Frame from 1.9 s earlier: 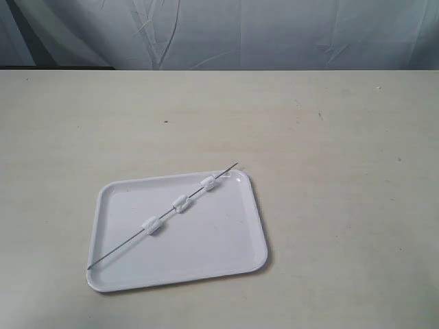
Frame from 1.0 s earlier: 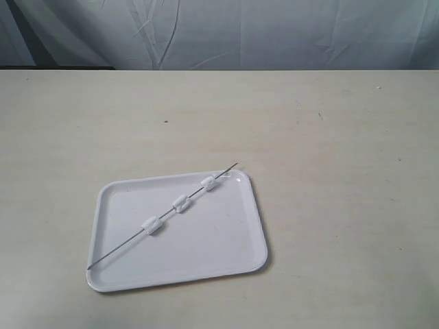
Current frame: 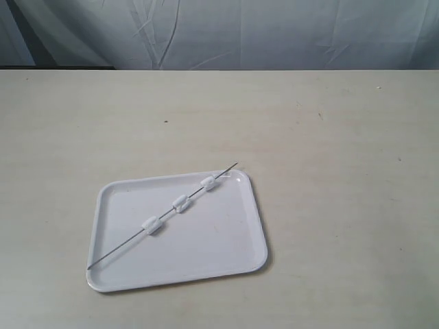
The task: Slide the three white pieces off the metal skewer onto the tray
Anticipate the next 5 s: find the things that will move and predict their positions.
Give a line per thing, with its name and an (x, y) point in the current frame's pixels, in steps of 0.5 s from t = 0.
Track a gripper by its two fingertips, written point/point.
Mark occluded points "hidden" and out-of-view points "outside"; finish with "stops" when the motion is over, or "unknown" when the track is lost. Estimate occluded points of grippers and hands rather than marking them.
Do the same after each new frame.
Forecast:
metal skewer: (163, 216) (163, 216) (163, 216) (163, 216) (163, 216) (161, 216) (158, 213) (160, 193) (159, 202) (157, 222) (149, 226)
white piece: (209, 183) (209, 183) (209, 183) (209, 183) (209, 183) (207, 183) (204, 178) (204, 152) (206, 154) (208, 167) (198, 168)
white piece: (181, 204) (181, 204) (181, 204) (181, 204) (181, 204) (179, 204) (178, 199) (180, 174) (182, 177) (184, 194) (174, 196)
white piece: (152, 225) (152, 225) (152, 225) (152, 225) (152, 225) (150, 225) (148, 221) (154, 198) (156, 205) (155, 225) (146, 230)
robot's left gripper: outside outside (114, 158)/(130, 164) (113, 225)/(127, 244) (101, 240)/(114, 259) (101, 250)/(111, 265) (106, 258)/(107, 259) (117, 242)/(118, 242) (126, 238)/(127, 238) (117, 272)/(119, 273) (110, 279)/(111, 280)
robot's right gripper: outside outside (389, 54)/(390, 54) (354, 95)/(354, 95) (354, 97)/(354, 97) (353, 97)/(353, 97) (352, 96)/(352, 96) (341, 125)/(341, 125) (265, 166)/(277, 174) (204, 191)/(223, 202) (182, 180)/(201, 190)

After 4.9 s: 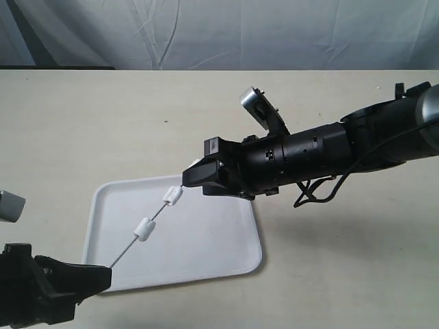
metal skewer: (147, 225) (153, 231) (155, 232) (153, 230) (156, 232) (157, 232) (149, 227) (146, 227) (145, 226) (141, 224) (138, 223)
white piece: (196, 167) (204, 173) (209, 177) hidden hidden hidden hidden hidden (165, 162) (160, 160) (157, 156)
white piece: (172, 195) (179, 200) (182, 201) (178, 197) (174, 203) (165, 209) (156, 207) (152, 208) (151, 208) (147, 204) (144, 202)
white piece: (145, 229) (150, 235) (152, 237) (149, 234) (150, 248) (146, 263) (136, 264) (132, 267) (131, 268) (129, 264) (126, 261)
robot's left gripper: (110, 279)/(111, 279) (113, 286)/(114, 286) (114, 287)/(115, 287) (113, 286)/(114, 286) (107, 283)/(119, 288) (112, 298)/(125, 304) (110, 305)/(123, 310) (116, 316)/(127, 323) (123, 322)/(124, 323) (123, 315)/(124, 315) (121, 312)/(122, 313)
robot's right gripper: (182, 180)/(201, 190) (187, 179)/(206, 189) (187, 174)/(199, 181) (186, 173)/(193, 178) (183, 177)/(188, 180) (165, 172)/(169, 174) (158, 170)/(161, 173) (155, 171)/(159, 173) (154, 172)/(157, 174) (148, 167)/(162, 177) (155, 172)/(157, 173)

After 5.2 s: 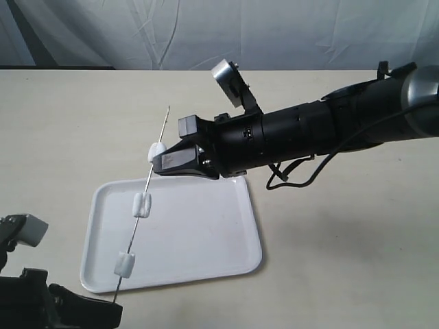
metal skewer: (136, 225) (121, 249) (112, 240) (109, 246) (125, 235) (129, 231) (126, 235) (121, 244) (116, 254) (107, 239) (104, 232)
white piece: (156, 154) (169, 105) (174, 182) hidden hidden (165, 216) (165, 216) (165, 216) (165, 216) (165, 216) hidden
white piece: (142, 205) (125, 229) (115, 216) (112, 220) (128, 208) (131, 205) (129, 195) (125, 177) (118, 115) hidden (158, 234)
white piece: (124, 265) (112, 289) (106, 273) (104, 276) (120, 266) (125, 264) (122, 271) (118, 282) (114, 297) (107, 278) (106, 270)
robot's left gripper: (119, 316)/(120, 316) outside (108, 324)/(109, 324) (105, 323)/(106, 324) (125, 312)/(126, 312) (129, 317)/(130, 317) (128, 319)/(129, 319) outside outside outside (116, 318)/(117, 318)
robot's right gripper: (154, 167)/(157, 168) (165, 117)/(167, 118) (169, 193)/(172, 193) (156, 227)/(175, 229) (126, 223)/(143, 228) (121, 210)/(130, 214) (121, 208)/(127, 210) (116, 186)/(122, 187) (106, 119)/(113, 121) (135, 127)/(143, 128) (151, 231)/(176, 226)

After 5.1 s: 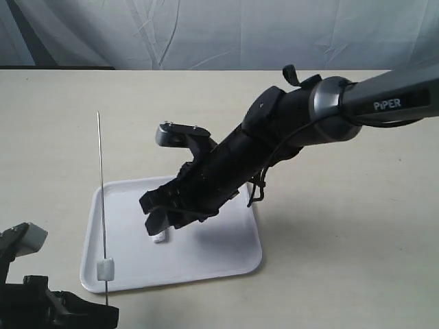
metal skewer: (104, 231) (106, 220) (107, 216) (103, 215) (101, 214) (102, 213) (101, 213) (98, 214) (101, 215) (116, 214) (111, 196)
white piece: (106, 269) (110, 258) (112, 254) (109, 255) (110, 260) (113, 266) (114, 267) (111, 271) (112, 272) (120, 273) (120, 252)
robot's left gripper: (115, 318)/(116, 318) (123, 303)/(124, 303) (127, 301)/(128, 300) (128, 299)/(129, 299) (128, 297)/(129, 297) (129, 296)/(130, 296) (129, 297)/(130, 296) (130, 296)/(131, 296) (132, 304)/(133, 304) (127, 303)/(128, 303) (135, 277)/(136, 277)
robot's right gripper: (144, 232)/(169, 227) (96, 251)/(119, 246) (94, 247)/(118, 242) (89, 247)/(110, 243) (104, 263)/(120, 259) (101, 264)/(121, 258) (103, 263)/(120, 259) (97, 270)/(107, 267) (91, 244)/(101, 242) (101, 229)/(124, 224) (84, 255)/(108, 247)

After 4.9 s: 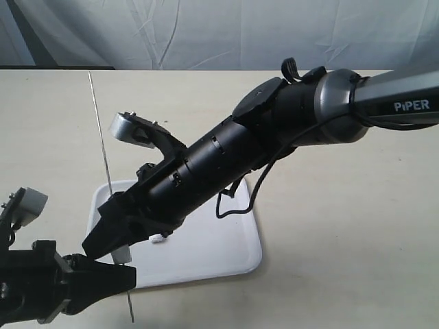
metal skewer: (111, 197) (109, 193) (106, 189) (105, 186) (109, 192) (115, 198) (130, 204) (142, 209) (143, 212) (143, 229) (112, 219)
white piece: (121, 253) (120, 250) (118, 246) (117, 243) (117, 244) (119, 237) (137, 180) (154, 123) (161, 84) hidden (215, 224)
robot's left gripper: (135, 278)/(136, 278) (132, 267)/(133, 267) (131, 263)/(132, 263) (130, 266)/(131, 266) (128, 278)/(129, 278) (130, 283)/(131, 283) (133, 302)/(134, 302) (137, 310)/(138, 310) (138, 311)/(139, 311) outside (113, 302)/(114, 302)
robot's right gripper: (84, 256)/(108, 248) (87, 251)/(112, 244) (100, 251)/(113, 247) (103, 245)/(109, 243) (103, 245)/(109, 244) (108, 232)/(113, 231) (125, 179)/(130, 179) (153, 108)/(157, 109) (157, 58)/(162, 60) outside (206, 221)/(209, 221)

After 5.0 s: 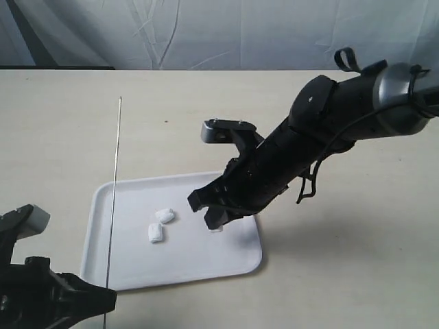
metal skewer: (112, 219) (121, 251) (136, 252) (145, 251) stops
white piece: (215, 224) (191, 251) stops
robot's left gripper: (113, 302)/(114, 302) outside (109, 321)/(124, 319) (122, 271)/(140, 270) (66, 125)/(85, 135) outside outside outside outside outside outside
robot's right gripper: (206, 221)/(209, 221) (182, 235)/(207, 228) (178, 201)/(205, 192) (198, 130)/(225, 114) (289, 55)/(320, 23) (323, 142)/(355, 118) (324, 144)/(356, 120) (398, 117)/(437, 103) outside outside outside

